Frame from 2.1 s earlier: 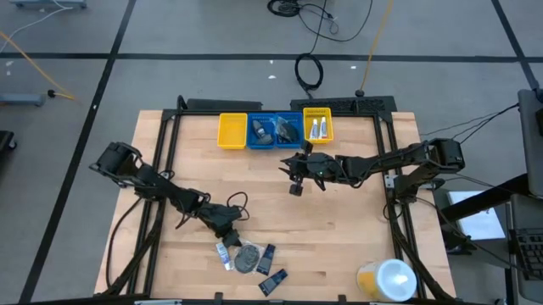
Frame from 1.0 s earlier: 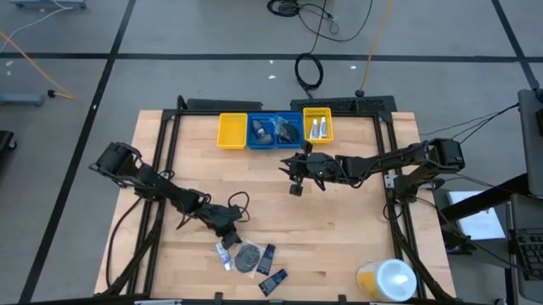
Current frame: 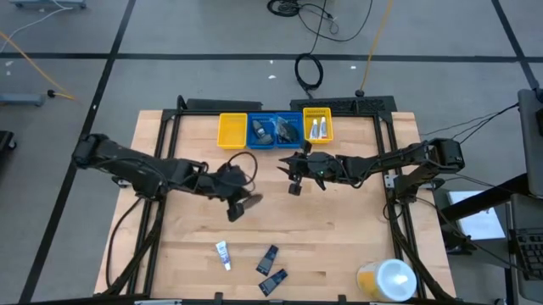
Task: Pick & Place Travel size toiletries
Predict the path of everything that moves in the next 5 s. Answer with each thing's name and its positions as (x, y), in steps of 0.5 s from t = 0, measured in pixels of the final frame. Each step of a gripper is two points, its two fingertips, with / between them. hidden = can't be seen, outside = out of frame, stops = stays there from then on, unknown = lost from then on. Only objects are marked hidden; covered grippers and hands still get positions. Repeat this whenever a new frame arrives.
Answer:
round gray pad in clear wrapper: (250, 202) (265, 205) (265, 205) (265, 205) (265, 205) (265, 205) (265, 205) (266, 204) (260, 197) (250, 185) (255, 159)
robot's left gripper: (250, 195)/(250, 195) (254, 180)/(254, 180) (247, 196)/(248, 198) (243, 194)/(247, 200) (246, 194)/(250, 201) (247, 196)/(251, 203) (247, 197)/(252, 204) (249, 200)/(253, 206) (252, 203)/(252, 203) (255, 192)/(255, 192) (255, 164)/(255, 164)

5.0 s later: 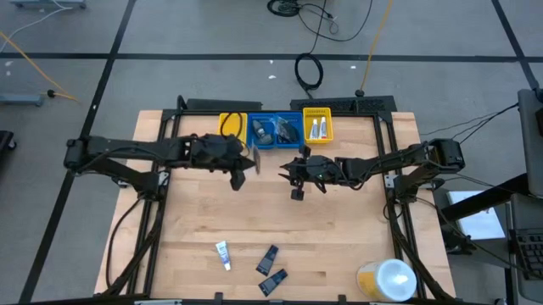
round gray pad in clear wrapper: (255, 159) (256, 148) (265, 145) (270, 145) (275, 141) (282, 131) (285, 127) stops
robot's left gripper: (255, 164)/(255, 164) (260, 149)/(260, 149) (275, 149)/(275, 149) (279, 151)/(279, 151) (279, 151)/(279, 152) (270, 157)/(271, 160) (272, 168)/(273, 171) (271, 170)/(271, 173) (268, 172)/(269, 174) (268, 172)/(269, 174) (258, 189)/(259, 192)
robot's right gripper: (279, 174)/(280, 168) (272, 167)/(274, 161) (274, 159)/(277, 152) (275, 154)/(279, 148) (278, 149)/(278, 148) (284, 133)/(285, 132) (291, 123)/(292, 122) (293, 121)/(293, 120) (290, 122)/(293, 119) (284, 126)/(290, 120) (278, 135)/(283, 128)

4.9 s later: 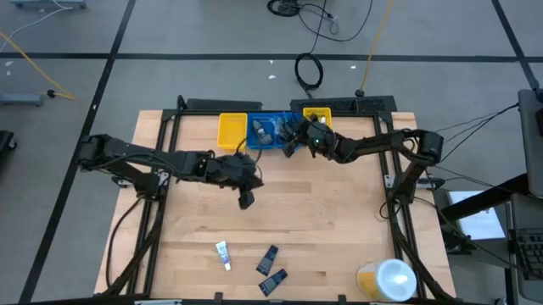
small white toothpaste tube: (223, 255) hidden hidden hidden (223, 255) (223, 255) (223, 255) hidden hidden hidden (257, 197)
robot's left gripper: (263, 182)/(264, 184) (246, 225)/(246, 228) (244, 253)/(242, 263) (237, 264)/(231, 275) (233, 263)/(226, 273) (232, 264)/(225, 273) (233, 258)/(226, 267) (235, 256)/(228, 264) (237, 258)/(236, 260) (249, 247)/(248, 249) (264, 203)/(264, 206)
robot's right gripper: (281, 130)/(287, 124) (276, 147)/(279, 139) (277, 148)/(281, 139) stops

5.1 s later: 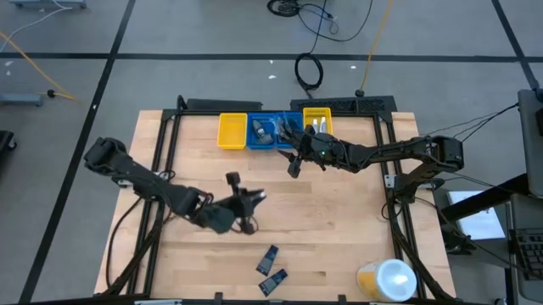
small white toothpaste tube: (257, 197) (262, 182) (267, 167) (271, 152) (272, 152) (276, 149) (275, 148) (275, 140) (275, 130) (290, 117) (301, 112)
robot's left gripper: (265, 193)/(266, 195) (274, 156)/(276, 158) (278, 142)/(280, 144) (282, 143)/(284, 145) (283, 144)/(285, 146) (286, 144)/(287, 146) (285, 143)/(287, 147) (281, 138)/(283, 142) (259, 123)/(263, 127) (248, 140)/(251, 144) (236, 157)/(238, 161)
robot's right gripper: (278, 151)/(282, 143) (275, 158)/(278, 150) (271, 161)/(274, 153) (270, 163)/(272, 155) (269, 161)/(272, 152) (270, 159)/(272, 152) (272, 151)/(272, 151) (273, 150)/(273, 150) (279, 140)/(279, 140) (295, 125)/(295, 125) (309, 120)/(309, 120)

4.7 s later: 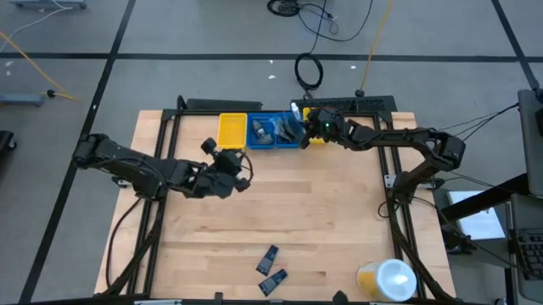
small white toothpaste tube: (296, 112) (304, 113) (311, 115) (314, 119) stops
robot's left gripper: (243, 148)/(246, 151) (234, 159)/(236, 162) (235, 160)/(237, 163) (236, 161)/(239, 164) (257, 195)/(258, 198) (264, 229)/(265, 232) (269, 236)/(272, 245) (267, 238)/(271, 247) (268, 245)/(272, 254) (269, 241)/(273, 250) (274, 246)/(279, 255)
robot's right gripper: (300, 123)/(300, 123) (314, 122)/(314, 122) (316, 125)/(317, 124) (316, 126)/(320, 123) (302, 138)/(305, 135) (293, 156)/(295, 151) (293, 159)/(294, 155) stops

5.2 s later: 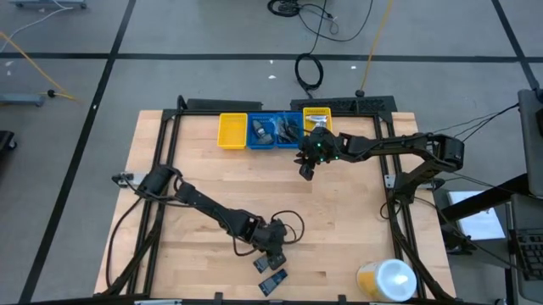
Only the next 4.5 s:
dark navy toiletry tube: (266, 260) (259, 255) hidden hidden hidden (224, 131) (228, 132) (234, 132) stops
robot's left gripper: (273, 247)/(276, 253) (271, 245)/(274, 250) (262, 205)/(265, 211) (247, 161)/(252, 166) (233, 134)/(238, 138) (233, 120)/(237, 123) (232, 116)/(237, 119) (229, 115)/(235, 117) (234, 121)/(243, 125) (255, 156)/(262, 162)

